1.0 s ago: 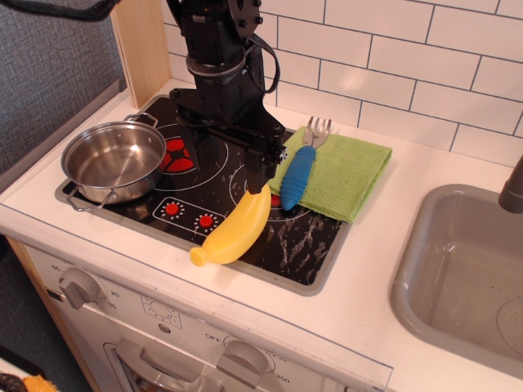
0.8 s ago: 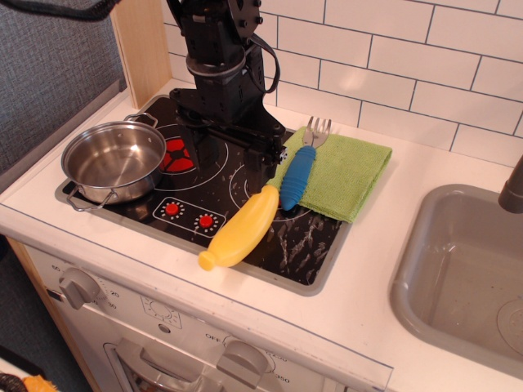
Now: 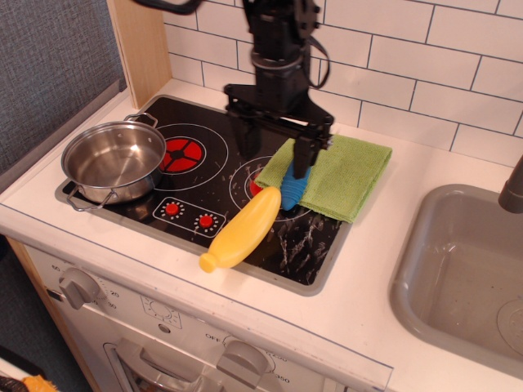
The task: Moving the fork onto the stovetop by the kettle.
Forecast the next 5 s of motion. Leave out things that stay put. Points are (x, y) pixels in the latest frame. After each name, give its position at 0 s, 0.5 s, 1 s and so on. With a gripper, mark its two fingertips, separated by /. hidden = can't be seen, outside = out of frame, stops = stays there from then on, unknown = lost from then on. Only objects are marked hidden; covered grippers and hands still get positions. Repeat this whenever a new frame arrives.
fork with blue handle: (302, 165) (303, 165) (304, 164) (306, 158) (308, 149) (292, 138) (217, 145) (181, 194) (168, 193) (165, 215) (167, 220)
black robot gripper: (248, 156)/(300, 177) (267, 164)/(310, 179) (283, 174)/(311, 184) (285, 168)/(314, 178) (288, 159)/(318, 169) (270, 150)/(300, 160) (190, 155)/(220, 168) (150, 212)/(179, 222) (141, 208)/(171, 219) (137, 230)/(165, 242) (122, 238)/(174, 257)

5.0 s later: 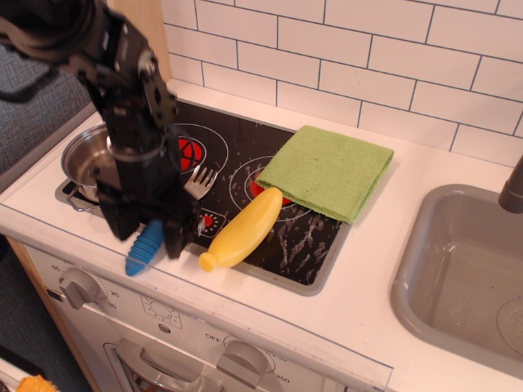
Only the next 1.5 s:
black robot gripper: (122, 238)/(174, 257) (129, 194)/(185, 213) (126, 190)/(181, 211) (125, 189)/(179, 210)

